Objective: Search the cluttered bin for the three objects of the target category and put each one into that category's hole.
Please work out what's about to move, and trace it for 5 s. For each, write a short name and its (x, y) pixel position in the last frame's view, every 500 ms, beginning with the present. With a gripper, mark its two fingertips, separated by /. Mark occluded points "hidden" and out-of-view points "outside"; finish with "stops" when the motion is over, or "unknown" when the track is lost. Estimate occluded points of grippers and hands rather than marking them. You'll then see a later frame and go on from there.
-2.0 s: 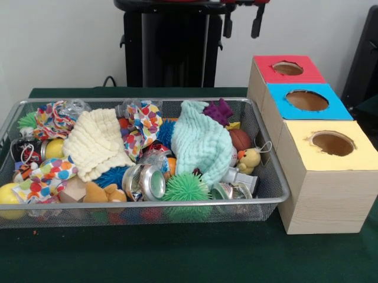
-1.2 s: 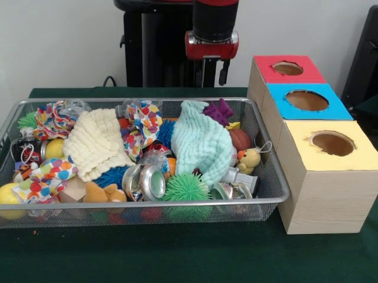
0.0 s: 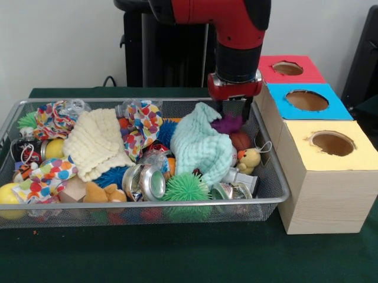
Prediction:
yellow plush duck: (249, 161) (249, 161) (249, 161) (249, 161) (249, 161) (249, 161) (249, 161) (249, 161) (249, 164) (251, 170) (250, 175)
purple spiky toy: (222, 126) (226, 129) (226, 129) (227, 129) (228, 130) (228, 130) (228, 130) (229, 130) (230, 134) (234, 142) (236, 147)
mint green cloth: (201, 144) (200, 146) (200, 147) (200, 148) (200, 148) (200, 148) (200, 148) (200, 148) (200, 149) (198, 152) (197, 153)
crushed silver can: (232, 196) (232, 196) (232, 196) (232, 196) (232, 196) (232, 196) (232, 196) (232, 196) (233, 194) (235, 189) (234, 188)
gripper: (239, 121)/(222, 124) (245, 128)/(227, 130) (246, 128)/(227, 130) (247, 139)/(229, 142) (249, 142)/(231, 145) (249, 142)/(231, 145) (249, 143)/(231, 146) (248, 144)/(231, 146) (249, 147)/(231, 148) (253, 159)/(235, 160) (255, 168)/(237, 169)

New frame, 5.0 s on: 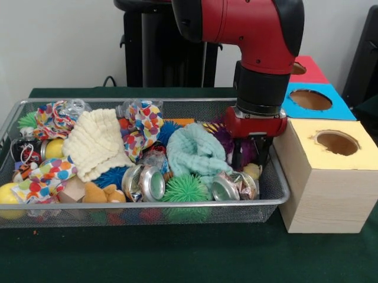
yellow plush duck: (250, 175) (249, 180) (250, 178) (254, 167) (252, 177) stops
purple spiky toy: (236, 147) (238, 152) (238, 149) (240, 135) (242, 138) (243, 138) stops
mint green cloth: (197, 153) (198, 151) (198, 150) (199, 145) (201, 149) stops
crushed silver can: (234, 188) (227, 188) stops
gripper: (255, 168)/(236, 169) (245, 175)/(245, 175) (247, 175)/(247, 175) (242, 120)/(242, 120) (239, 75)/(239, 75) (240, 65)/(240, 65) (248, 107)/(247, 107) (266, 114)/(246, 116) (268, 126)/(247, 128) (267, 146)/(247, 148) (263, 159)/(243, 161)

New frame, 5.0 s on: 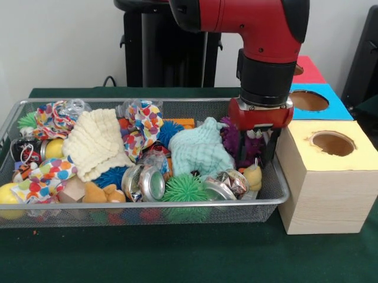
yellow plush duck: (252, 177) (251, 178) (250, 179) (253, 184) (252, 166) (253, 132) (256, 92) (262, 54) (270, 18) (274, 11) (281, 20)
purple spiky toy: (243, 141) (243, 145) (242, 147) (243, 147) (240, 140) (240, 129) (243, 131) (245, 136) stops
gripper: (263, 159)/(243, 162) (256, 172)/(236, 174) (249, 181)/(232, 183) (245, 185)/(245, 185) (246, 176)/(246, 176) (249, 128)/(249, 128) (249, 91)/(249, 91) (260, 47)/(260, 47) (268, 13)/(268, 13) (272, 8)/(272, 8) (279, 18)/(279, 18)

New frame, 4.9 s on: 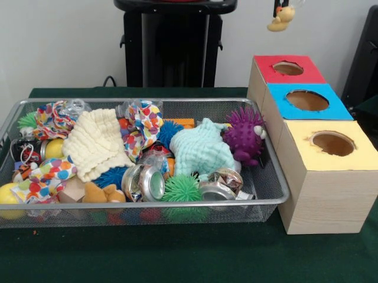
yellow plush duck: (282, 19) (275, 29) (267, 37) (268, 38) (273, 39) (279, 42) (284, 46) (283, 52) (281, 55) (292, 26) (301, 18)
gripper: (279, 18)/(279, 18) (274, 28)/(274, 28) (264, 35)/(264, 35) (266, 36)/(266, 36) (271, 37)/(271, 37) (276, 39)/(276, 39) (282, 44)/(282, 44) (279, 52)/(279, 52) (276, 56)/(276, 56) (288, 18)/(288, 18) (299, 13)/(299, 13)

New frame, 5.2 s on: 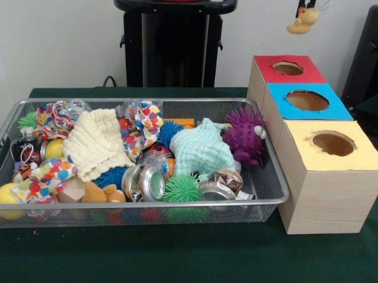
yellow plush duck: (304, 21) (303, 35) (293, 51) (288, 66) (292, 72) hidden hidden hidden hidden hidden hidden
gripper: (301, 19)/(301, 19) (302, 32)/(302, 32) (289, 51)/(289, 51) (284, 68)/(284, 68) (289, 77)/(289, 77) (293, 80)/(280, 80) (292, 79)/(279, 79) (292, 62)/(277, 62) (276, 43)/(258, 43) (232, 52)/(215, 52) (222, 70)/(205, 72)

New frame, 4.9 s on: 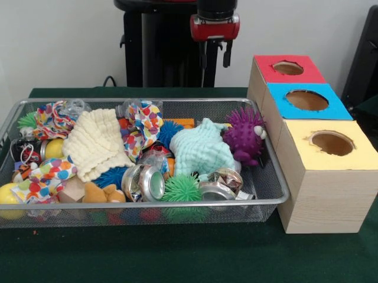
gripper: (222, 67)/(205, 68) (214, 80)/(197, 82) (200, 95)/(182, 98) (198, 118)/(180, 121) (200, 131)/(180, 135) (178, 134)/(157, 140) (145, 133)/(124, 140) (138, 145)/(115, 152) (133, 167)/(109, 175) (118, 182)/(94, 191) (118, 192)/(95, 201)

